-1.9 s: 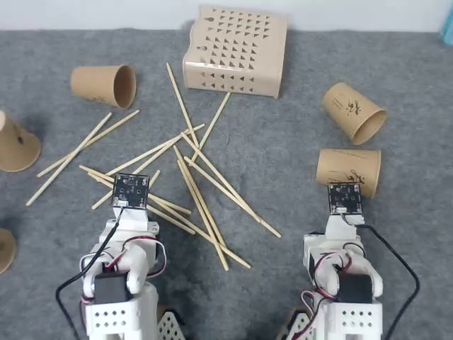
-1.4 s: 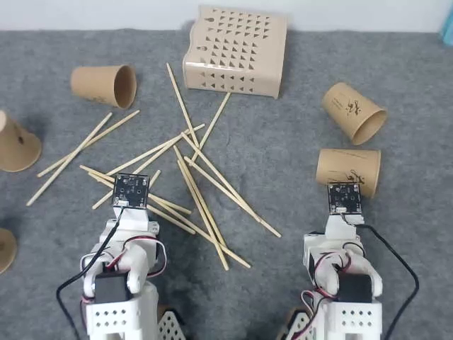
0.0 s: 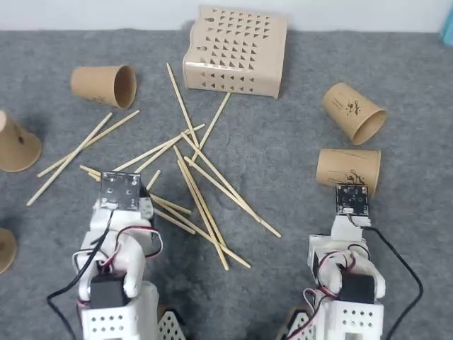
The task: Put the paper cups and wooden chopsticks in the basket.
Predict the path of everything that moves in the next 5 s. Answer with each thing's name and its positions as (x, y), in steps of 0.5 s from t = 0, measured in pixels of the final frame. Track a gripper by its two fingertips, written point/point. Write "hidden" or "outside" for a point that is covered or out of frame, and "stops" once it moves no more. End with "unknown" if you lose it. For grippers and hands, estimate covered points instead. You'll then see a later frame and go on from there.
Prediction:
beige plastic basket: (236, 52) (236, 52) (236, 52) (236, 52) (236, 53) (240, 53) (249, 55) (260, 58) (262, 56) (255, 52) (242, 59)
wooden chopstick: (212, 125) (212, 125) (212, 125) (212, 125) (212, 126) (214, 127) (222, 129) (232, 131) (236, 132) stops
left gripper: (127, 181)/(132, 181) (123, 151)/(127, 151) (139, 109)/(144, 109) (154, 73)/(171, 70) (166, 63)/(218, 53) (183, 69)/(230, 58) (203, 83)/(252, 79) (225, 95)/(276, 100) (238, 82)/(286, 79) (244, 75)/(270, 74) (242, 69)/(254, 68)

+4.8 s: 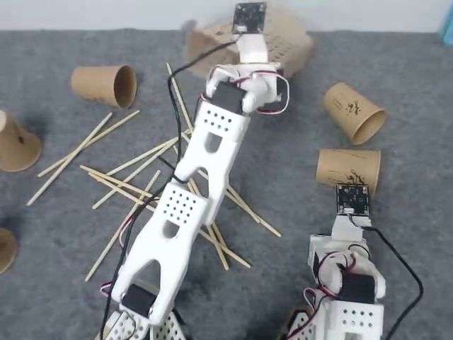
beige plastic basket: (250, 49) (229, 74) (226, 83) (215, 74) (201, 61) (183, 75) (178, 76) (174, 76) (183, 60) (164, 68) (178, 69)
left gripper: (248, 71)/(260, 71) (234, 66)/(244, 65) (240, 72)/(249, 72) (223, 62)/(232, 60) (198, 47)/(208, 44) (197, 48)/(246, 32) (188, 45)/(236, 24) (180, 41)/(226, 16) (170, 27)/(212, 3) (159, 45)/(168, 42) (183, 66)/(190, 68)

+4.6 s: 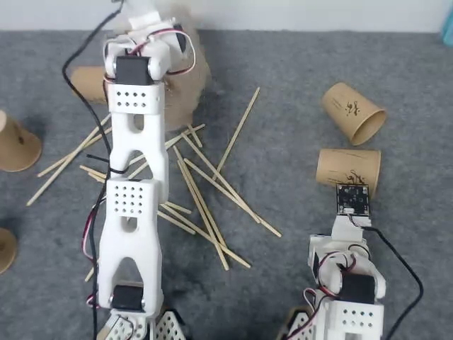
beige plastic basket: (160, 67) (183, 69) (188, 65) (190, 89) (191, 95) (191, 97) (191, 98) (191, 98) (201, 93) (222, 86) (216, 79)
wooden chopstick: (180, 107) (180, 107) (180, 107) (164, 106) (159, 105) (158, 104) (157, 103) (157, 103) (151, 97) (147, 91) (147, 91)
wooden chopstick: (236, 133) (236, 133) (236, 133) (236, 133) (236, 133) (236, 133) (236, 133) (236, 133) (238, 134) (247, 136) (247, 135)
wooden chopstick: (140, 169) (140, 169) (140, 169) (132, 176) stops
wooden chopstick: (221, 177) (221, 177) (221, 177) (213, 186) (209, 188) (207, 189) (207, 189) (207, 189) (210, 188) stops
left gripper: (156, 48)/(164, 46) (190, 71)/(197, 73) (180, 76)/(187, 81) (193, 92)/(200, 100) (168, 87)/(176, 91) (134, 75)/(143, 76) (119, 86)/(128, 84) (122, 99)/(130, 97) (142, 86)/(149, 85) (163, 74)/(171, 75) (157, 62)/(165, 62)

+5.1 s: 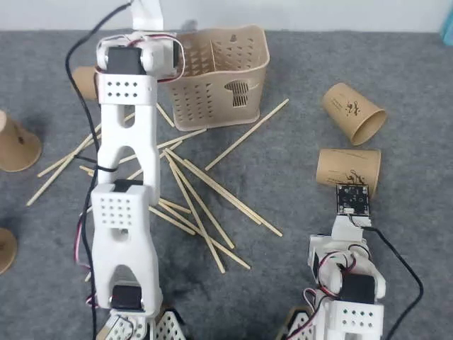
beige plastic basket: (214, 78) (212, 77) (212, 77) (212, 77) (212, 79) (186, 83) (184, 89) (192, 94) stops
left gripper: (155, 59)/(163, 59) (147, 48)/(201, 42) (179, 53)/(231, 51) (211, 58)/(261, 59) (229, 64)/(276, 70) (219, 77)/(234, 80) (222, 90)/(230, 93) (226, 94)/(234, 100) (220, 92)/(238, 103) (213, 87)/(242, 106) (186, 94)/(216, 111)

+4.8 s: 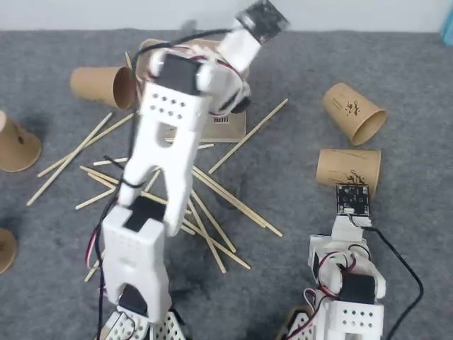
beige plastic basket: (194, 91) (194, 91) (194, 91) (194, 91) (194, 91) (194, 91) (194, 91) (197, 99) (201, 108) (206, 113) (217, 108)
wooden chopstick: (248, 136) (248, 136) (248, 136) (248, 136) (248, 136) (248, 136) (248, 136) (254, 141) (260, 146) (266, 150) (270, 152)
left gripper: (208, 85)/(244, 108) (153, 108)/(173, 116) (117, 148)/(129, 149) (94, 201)/(102, 198) (101, 211)/(107, 209) stops
right gripper: (334, 238)/(338, 238) (334, 238)/(338, 238) (337, 223)/(342, 223) (343, 197)/(347, 197) (323, 171)/(328, 171) (297, 89)/(303, 89) (258, 74)/(263, 74) (259, 93)/(265, 93) (261, 112)/(267, 112) (263, 125)/(269, 125) (271, 110)/(277, 110)

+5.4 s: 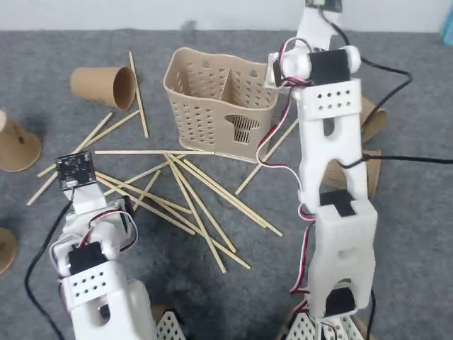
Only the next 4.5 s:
brown paper cup: (355, 113) (355, 113) (355, 113) (354, 113) (347, 109) (337, 96) (334, 85) (335, 77) (336, 71) (337, 72)
right gripper: (292, 89)/(297, 89) (320, 105)/(326, 106) (349, 121)/(354, 122) (365, 128)/(370, 130) (361, 118)/(366, 120) (352, 101)/(357, 103) (346, 94)/(351, 96) (346, 94)/(351, 94) (347, 94)/(352, 93) (355, 94)/(359, 91)

